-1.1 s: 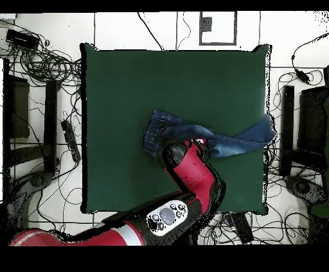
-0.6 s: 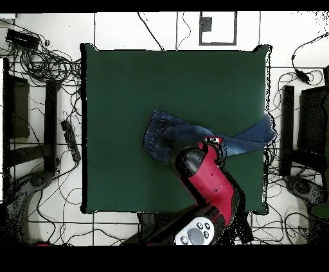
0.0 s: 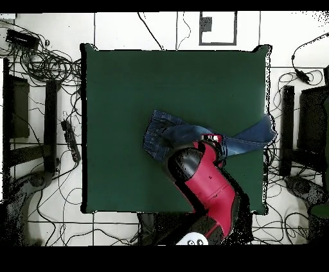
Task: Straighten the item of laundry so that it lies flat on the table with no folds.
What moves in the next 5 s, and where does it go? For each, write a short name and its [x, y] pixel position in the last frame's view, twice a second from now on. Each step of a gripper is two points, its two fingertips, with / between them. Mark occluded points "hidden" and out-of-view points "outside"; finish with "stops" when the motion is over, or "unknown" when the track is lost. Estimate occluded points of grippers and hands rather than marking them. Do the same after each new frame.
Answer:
robot gripper: [208, 139]/[207, 148] [208, 129]/[206, 138] [198, 117]/[197, 126] [184, 110]/[182, 119] [175, 109]/[173, 118] [171, 106]/[168, 115] [163, 103]/[160, 112] [158, 104]/[154, 113] [157, 109]/[154, 118] [157, 111]/[154, 119] [156, 113]/[154, 119]

